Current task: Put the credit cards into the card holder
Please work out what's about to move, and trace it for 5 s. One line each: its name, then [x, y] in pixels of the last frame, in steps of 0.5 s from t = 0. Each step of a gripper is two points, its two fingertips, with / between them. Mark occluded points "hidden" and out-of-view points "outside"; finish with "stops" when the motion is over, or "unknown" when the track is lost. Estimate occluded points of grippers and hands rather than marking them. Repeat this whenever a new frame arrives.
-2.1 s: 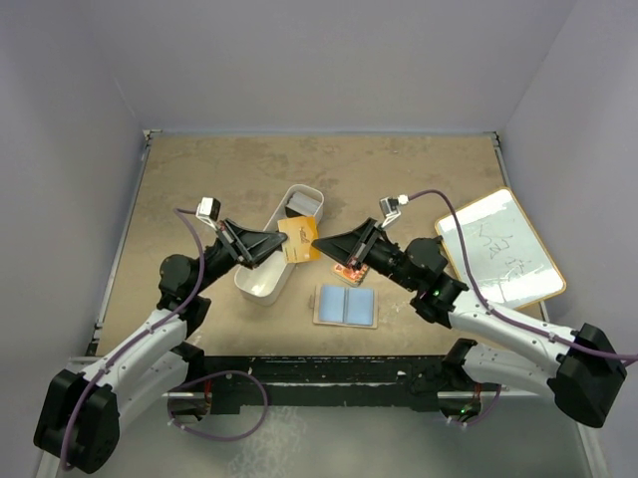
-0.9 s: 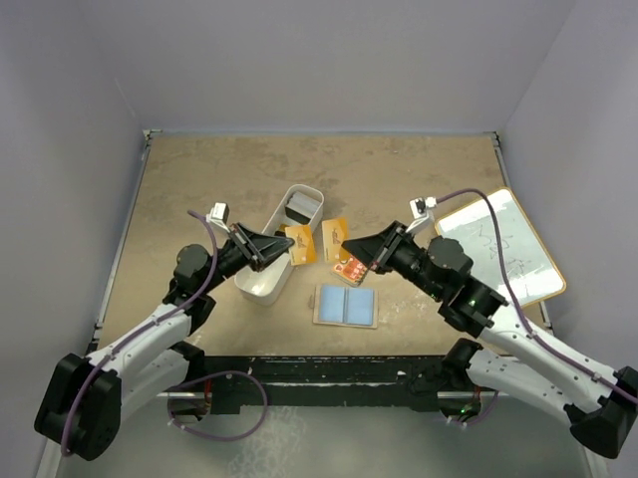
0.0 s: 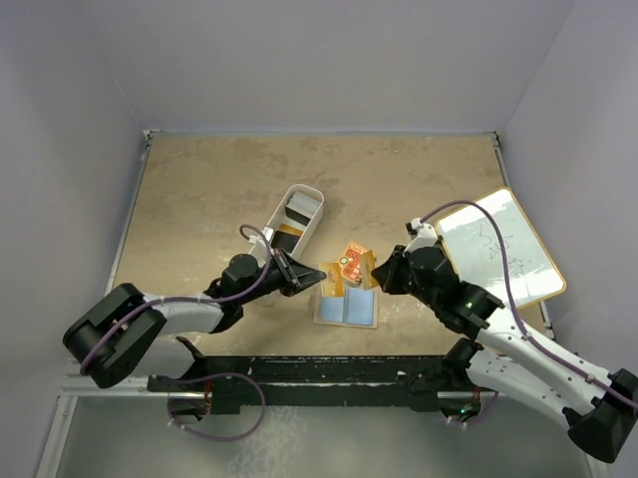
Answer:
orange credit card: [331, 280] [339, 292] [340, 295] [347, 299] [341, 300] [338, 301] [339, 303] [340, 304] [343, 304] stops
orange credit card: [368, 270] [364, 292] [364, 296] [364, 301] [368, 303] [368, 303] [367, 302] [367, 301] [371, 300] [381, 301] [382, 301]
robot's left gripper: [324, 274]/[324, 273] [332, 285]/[333, 285] [333, 288]/[334, 288] [342, 292]/[343, 291] [333, 295]/[334, 294] [330, 295]/[331, 295] [331, 297]/[332, 297] [334, 297]/[335, 297] [337, 296]/[338, 296] stops
robot's right gripper: [373, 271]/[373, 271] [370, 291]/[370, 291] [369, 295]/[369, 295] [368, 300]/[368, 300] [372, 302]/[372, 302] [373, 302]/[373, 302] [374, 301]/[374, 301] [372, 300]/[372, 300] [375, 299]/[375, 299] [386, 301]/[386, 301] [386, 301]/[386, 301]

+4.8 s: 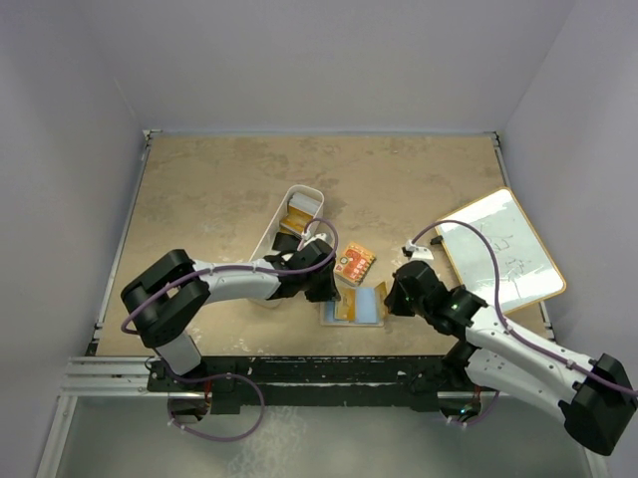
robot's left gripper: [338, 298]/[339, 298] [339, 298]/[341, 298] [338, 300]/[339, 300] [340, 298]/[341, 297] [341, 299]/[342, 299] [342, 298]/[343, 298] [342, 299]/[344, 299] [345, 299]/[347, 299] [347, 298]/[349, 298] [338, 289]/[350, 287] [338, 294]/[353, 292]

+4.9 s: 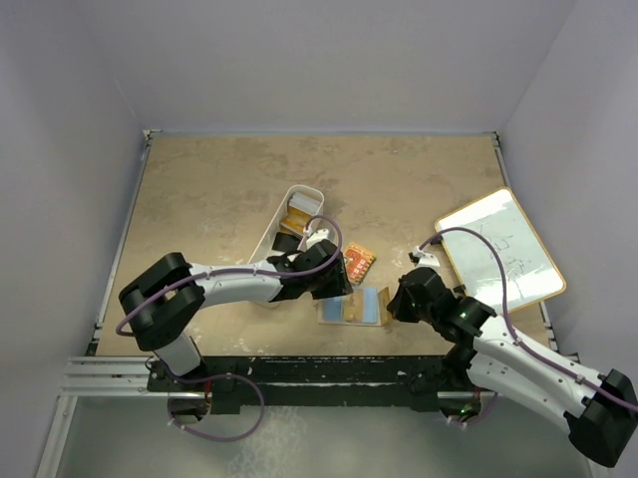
orange credit card: [352, 304] [354, 305] [359, 305] [365, 305] stops
orange credit card: [385, 306] [383, 305] [386, 304] [389, 303] [377, 303] [365, 303] [358, 305] stops
robot's left gripper: [337, 292]/[351, 290] [344, 297]/[359, 295] [354, 300]/[368, 298] [353, 300]/[367, 298] [334, 289]/[341, 289] [324, 290]/[327, 290] [320, 295]/[322, 295] [316, 298]/[318, 298] stops
robot's right gripper: [388, 306]/[388, 306] [386, 305]/[386, 305] [384, 305]/[384, 305] [392, 304]/[392, 304] [380, 298]/[380, 298] [364, 306]/[364, 306] [361, 306]/[361, 306] [362, 309]/[362, 309] stops

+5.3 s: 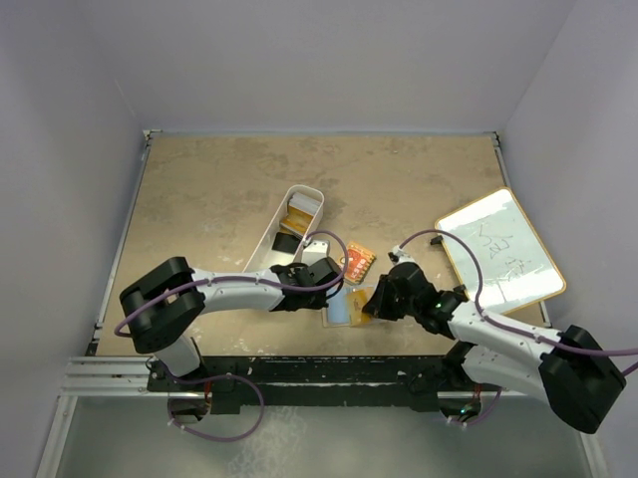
orange credit card: [360, 307] [359, 306] [356, 304] [356, 305] [354, 306] [350, 307] [346, 308] stops
robot's left gripper: [318, 298]/[319, 299] [318, 298]/[320, 298] [319, 299]/[320, 299] [322, 298]/[324, 299] [324, 300]/[326, 300] [324, 300]/[326, 300] [324, 299]/[326, 299] [323, 288]/[329, 288] [331, 296]/[335, 296] [331, 299]/[333, 300] [329, 301]/[330, 301]
robot's right gripper: [364, 309]/[365, 309] [362, 307]/[363, 307] [358, 304]/[358, 304] [355, 305]/[360, 306] [357, 306]/[363, 307] [354, 308]/[358, 308] [347, 308]/[352, 309] [356, 301]/[372, 301] [364, 302]/[384, 302] [362, 305]/[382, 306] [358, 306]/[377, 307]

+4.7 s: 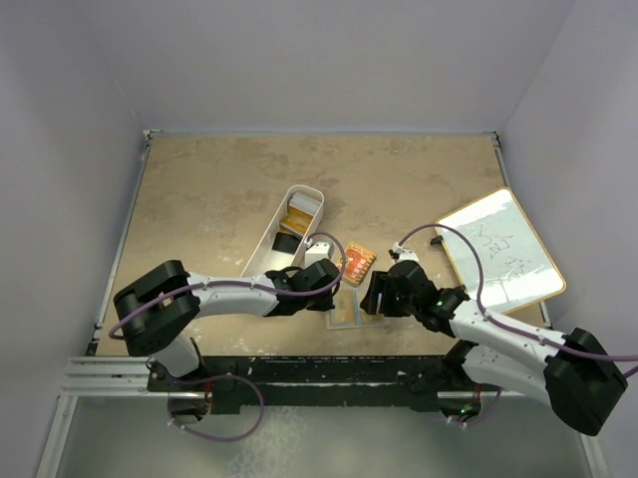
orange credit card: [371, 308] [369, 308] [367, 309] [367, 309] [367, 309] [367, 309] [366, 309] [361, 307] [351, 307] [346, 307] [343, 308]
robot's right gripper: [361, 305]/[381, 306] [360, 306]/[379, 307] [359, 307]/[378, 308] [358, 304]/[377, 305] [358, 302]/[376, 303] [358, 298]/[377, 299] [356, 303]/[375, 304] [350, 300]/[367, 301] [344, 299]/[359, 302] [342, 301]/[356, 304] [338, 303]/[351, 305]

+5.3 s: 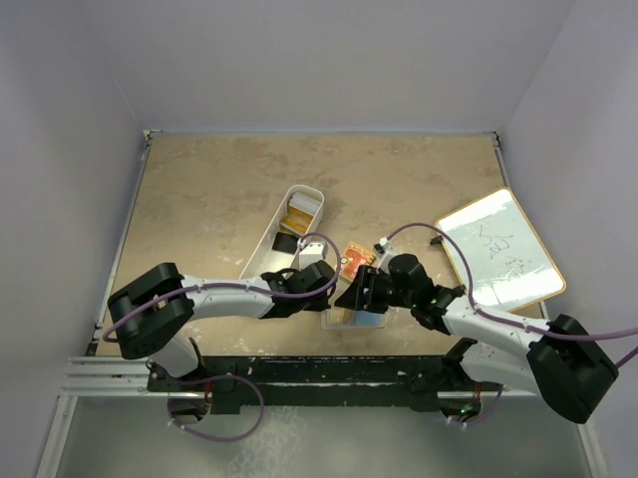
robot's left gripper: [325, 298]/[327, 298] [325, 298]/[327, 298] [329, 295]/[332, 295] [336, 298]/[339, 298] [338, 301]/[340, 301] [339, 302]/[342, 302] [339, 303]/[342, 303] [337, 301]/[339, 300] [326, 289]/[330, 289] [284, 254]/[297, 251] [246, 226]/[266, 220]
robot's right gripper: [336, 302]/[350, 304] [335, 301]/[349, 303] [333, 300]/[347, 302] [332, 300]/[346, 303] [333, 302]/[347, 305] [335, 303]/[349, 306] [335, 303]/[350, 305] [333, 300]/[348, 303] [328, 295]/[342, 297] [332, 297]/[346, 298] [333, 270]/[350, 267]

